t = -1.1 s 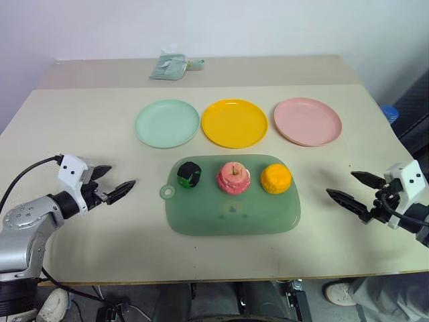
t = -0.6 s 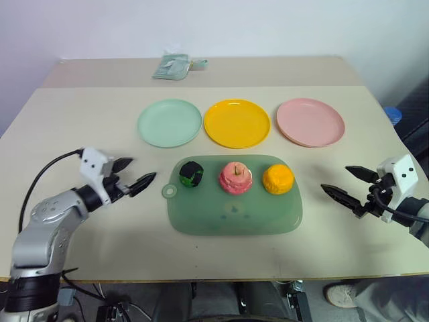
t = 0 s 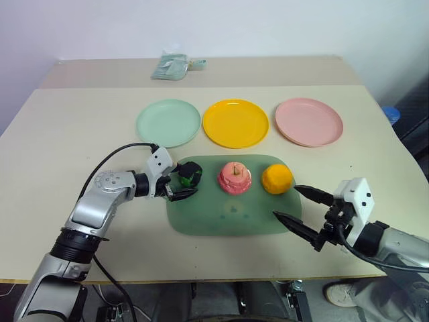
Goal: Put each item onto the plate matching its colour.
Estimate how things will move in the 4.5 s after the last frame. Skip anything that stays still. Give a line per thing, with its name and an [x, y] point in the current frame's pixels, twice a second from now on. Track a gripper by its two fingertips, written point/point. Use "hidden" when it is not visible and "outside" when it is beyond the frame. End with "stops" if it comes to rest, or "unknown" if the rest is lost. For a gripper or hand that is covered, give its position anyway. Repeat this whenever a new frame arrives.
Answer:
green and black toy fruit: [190, 174] [181, 146] [169, 123] [163, 119] [160, 119] [158, 119] [154, 120] [160, 119] stops
pink apple: [234, 178] [234, 178] [234, 178] [234, 178] [236, 172] [259, 143] [314, 119] [319, 126] stops
yellow-orange citrus fruit: [277, 178] [277, 178] [277, 178] hidden hidden [275, 178] [271, 177] [275, 177] [255, 139] [240, 119]
left gripper: [184, 166]/[198, 190] [176, 142]/[190, 152] [164, 120]/[178, 129] [168, 139]/[181, 156] [180, 169]/[192, 196] [185, 171]/[198, 198] [197, 177]/[209, 208] [190, 179]/[203, 207] [183, 175]/[197, 201] [158, 166]/[174, 188]
right gripper: [294, 187]/[272, 211] [284, 182]/[263, 206] [278, 171]/[257, 196] [262, 164]/[242, 187] [246, 158]/[227, 178] [269, 134]/[252, 148] [309, 117]/[295, 130] [284, 161]/[266, 181] [261, 133]/[244, 149] [268, 123]/[249, 140]

